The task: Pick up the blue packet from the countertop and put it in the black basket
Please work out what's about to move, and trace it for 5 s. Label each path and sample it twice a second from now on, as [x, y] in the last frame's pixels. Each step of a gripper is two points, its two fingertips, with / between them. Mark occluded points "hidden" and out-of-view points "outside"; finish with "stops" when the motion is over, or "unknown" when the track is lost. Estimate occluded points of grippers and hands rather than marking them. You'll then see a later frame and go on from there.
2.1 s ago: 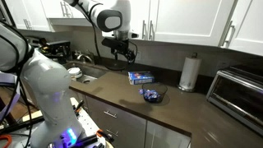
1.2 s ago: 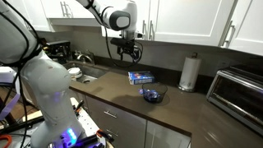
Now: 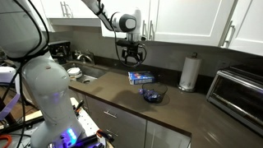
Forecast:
gripper: [137, 67]/[126, 64] [137, 67]/[126, 65] [137, 67]/[126, 65] [136, 66]/[126, 64] [137, 67]/[126, 65] [140, 72]/[130, 70] [141, 80]/[132, 78] [145, 80]/[136, 79] [144, 82]/[136, 80] [143, 85]/[135, 83] [146, 87]/[137, 86]

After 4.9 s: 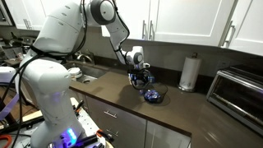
gripper: [145, 87]/[137, 85] [147, 87]/[141, 86] [147, 88]/[139, 87] [146, 88]/[138, 87] [146, 88]/[137, 88] [145, 89]/[137, 89] [145, 90]/[137, 89] [143, 91]/[138, 90] [142, 91]/[140, 91] [140, 92]/[139, 92] [138, 92]/[137, 92]

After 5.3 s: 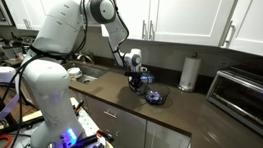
gripper: [137, 92]/[136, 92] [139, 90]/[135, 89] [144, 89]/[135, 88] [145, 90]/[137, 89] [143, 91]/[137, 90] [140, 92]/[139, 92] [141, 92]/[136, 91] [143, 93]/[136, 91] [141, 93]/[138, 92] [137, 93]/[137, 93] [136, 93]/[135, 93]

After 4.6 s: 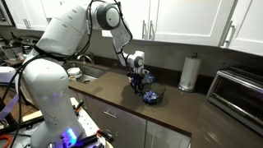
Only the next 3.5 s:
blue packet: [140, 93] [139, 91] [138, 90] [134, 90] [134, 86] [137, 77] [145, 78] [149, 93]
gripper: [136, 93]/[136, 93] [136, 92]/[135, 92] [134, 91]/[134, 91] [131, 92]/[130, 92] [130, 87]/[130, 87] [137, 80]/[136, 80] [144, 79]/[144, 79] [146, 80]/[142, 78]

